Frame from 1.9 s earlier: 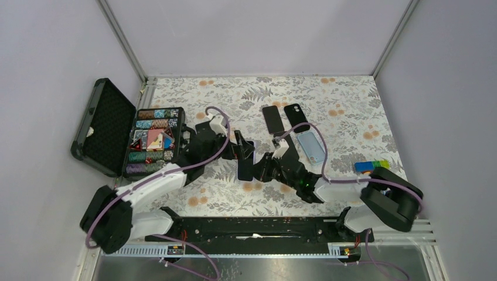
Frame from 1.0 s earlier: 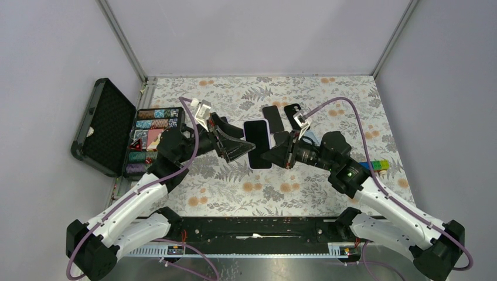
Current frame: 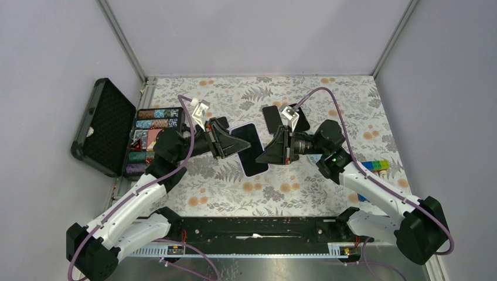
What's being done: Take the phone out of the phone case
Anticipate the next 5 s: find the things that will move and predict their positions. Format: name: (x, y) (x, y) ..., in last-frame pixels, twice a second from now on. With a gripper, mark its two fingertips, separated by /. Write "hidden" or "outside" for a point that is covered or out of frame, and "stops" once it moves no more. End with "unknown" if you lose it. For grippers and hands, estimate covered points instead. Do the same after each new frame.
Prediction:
teal phone with black screen: (249, 150) (249, 149) (246, 130) (239, 127) (238, 125) (238, 124) (238, 124) (239, 121) stops
lavender phone case: (249, 150) (249, 149) (246, 130) (239, 127) (238, 125) (238, 124) (238, 124) (239, 121) stops
robot's left gripper: (251, 142)/(251, 143) (250, 140)/(250, 141) (246, 119)/(246, 119) (236, 119)/(236, 119) (234, 118)/(234, 118) (234, 117)/(234, 117) (235, 117)/(235, 117) (237, 113)/(236, 112) stops
robot's right gripper: (255, 158)/(255, 158) (261, 162)/(259, 149) (269, 147)/(272, 140) (267, 136)/(266, 132) (268, 130)/(265, 129) (268, 130)/(264, 127) (264, 128)/(264, 127) (265, 123)/(264, 123) (264, 121)/(264, 121) (262, 117)/(262, 117) (264, 120)/(264, 121)

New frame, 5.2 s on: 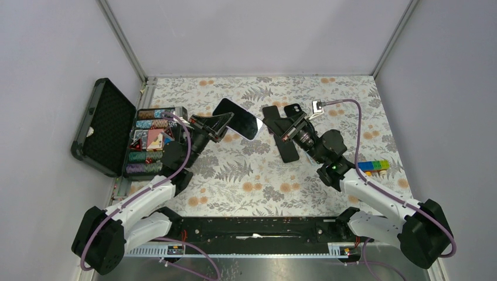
teal phone with black screen: (238, 119) (238, 117) (239, 119) (241, 118) (243, 116) (242, 111) stops
lavender phone case: (238, 119) (238, 117) (239, 119) (241, 118) (243, 116) (242, 111) stops
robot's left gripper: (234, 113)/(233, 112) (234, 112)/(234, 111) (236, 114)/(235, 113) (238, 111)/(236, 110) (240, 108)/(238, 107) (240, 104)/(239, 103) stops
robot's right gripper: (264, 120)/(264, 120) (263, 117)/(263, 117) (263, 121)/(265, 120) (265, 120)/(264, 120) (265, 118)/(263, 119) (264, 116)/(264, 116) (260, 123)/(259, 124) (243, 157)/(246, 148) (242, 143)/(247, 133) (242, 137)/(246, 129) (242, 134)/(245, 129)

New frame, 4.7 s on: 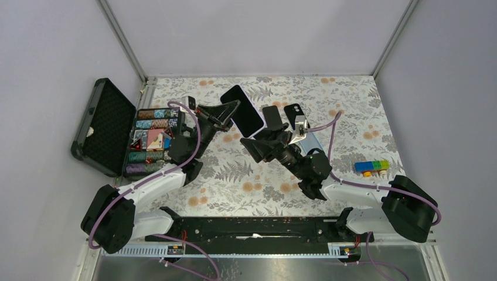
robot's left gripper: (240, 101)/(239, 100) (240, 100)/(239, 99) (238, 106)/(237, 104) (238, 109)/(237, 108) (238, 112)/(237, 111) (239, 113)/(238, 111) (235, 112)/(234, 111) (234, 113)/(234, 112) (242, 116)/(242, 115) (241, 114)/(241, 113) (241, 109)/(240, 108)
robot's right gripper: (241, 137)/(247, 127) (242, 133)/(244, 130) (239, 134)/(242, 131) (241, 138)/(244, 134) (243, 142)/(244, 139) (245, 141)/(246, 139) (259, 131)/(264, 129) (267, 135)/(276, 129) (263, 121)/(267, 121) (265, 116)/(264, 117) (265, 112)/(264, 113)

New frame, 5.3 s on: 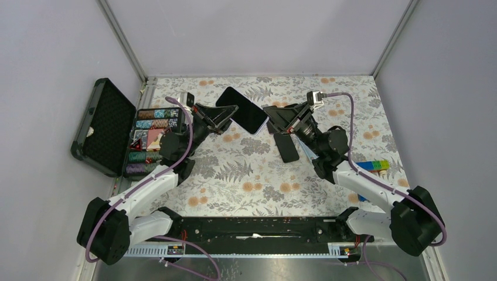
robot's right gripper: (262, 109)/(261, 110) (261, 106)/(260, 107) (262, 106)/(261, 106) (263, 107)/(262, 107) (264, 110)/(262, 109) (265, 111)/(265, 111) (264, 112)/(264, 112) (270, 114)/(266, 115) (282, 119)/(277, 120) (270, 134)/(269, 129) (264, 131)/(264, 127)

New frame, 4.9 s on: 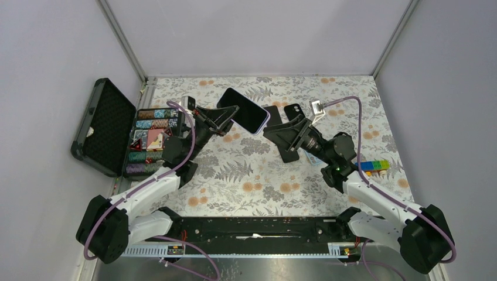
teal phone with black screen: (243, 110) (244, 111) (244, 111) (239, 109) (241, 112) (244, 125) (253, 142) (263, 160) hidden hidden hidden
lavender phone case: (244, 111) (244, 112) (245, 112) (240, 110) (241, 112) (245, 126) (254, 142) (266, 158) hidden hidden hidden
robot's left gripper: (240, 107)/(239, 106) (241, 107)/(240, 106) (241, 107)/(240, 106) (237, 106)/(236, 105) (238, 108)/(237, 107) (240, 120)/(238, 115) (227, 144)/(241, 146) (252, 156)/(270, 170) (255, 157)/(266, 167) (256, 153)/(265, 160) (252, 155)/(264, 165)
robot's right gripper: (264, 132)/(264, 128) (266, 128)/(265, 124) (264, 125)/(264, 121) (259, 118)/(259, 118) (253, 118)/(253, 119) (253, 129)/(253, 129) (260, 150)/(261, 151) (262, 159)/(263, 159) stops

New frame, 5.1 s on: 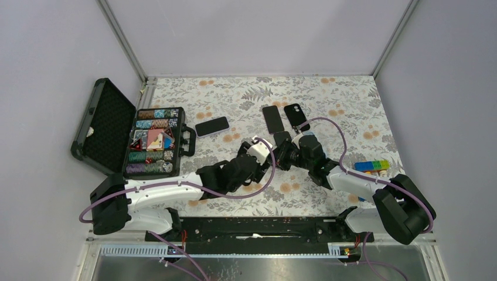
teal phone with black screen: hidden hidden hidden hidden (234, 140) (227, 132) (226, 129) (230, 133) (241, 137) hidden (261, 147)
lavender phone case: hidden hidden hidden (265, 157) (267, 147) (263, 130) (257, 119) stops
robot's left gripper: (252, 155)/(264, 165) (256, 157)/(262, 161) (257, 152)/(263, 155) (252, 146)/(254, 147) (229, 130)/(231, 131) (226, 126)/(228, 126) (223, 128)/(225, 129) (225, 129)/(226, 130) (250, 140)/(251, 142) (265, 145)/(266, 147) (266, 150)/(267, 156)
robot's right gripper: (261, 158)/(262, 159) (261, 157)/(262, 158) (264, 160)/(265, 161) (269, 164)/(271, 165) (282, 159)/(284, 160) (264, 126)/(265, 127) (259, 122)/(260, 125) (256, 131)/(263, 141) (283, 132)/(292, 140) (306, 134)/(316, 143) (314, 134)/(323, 144)

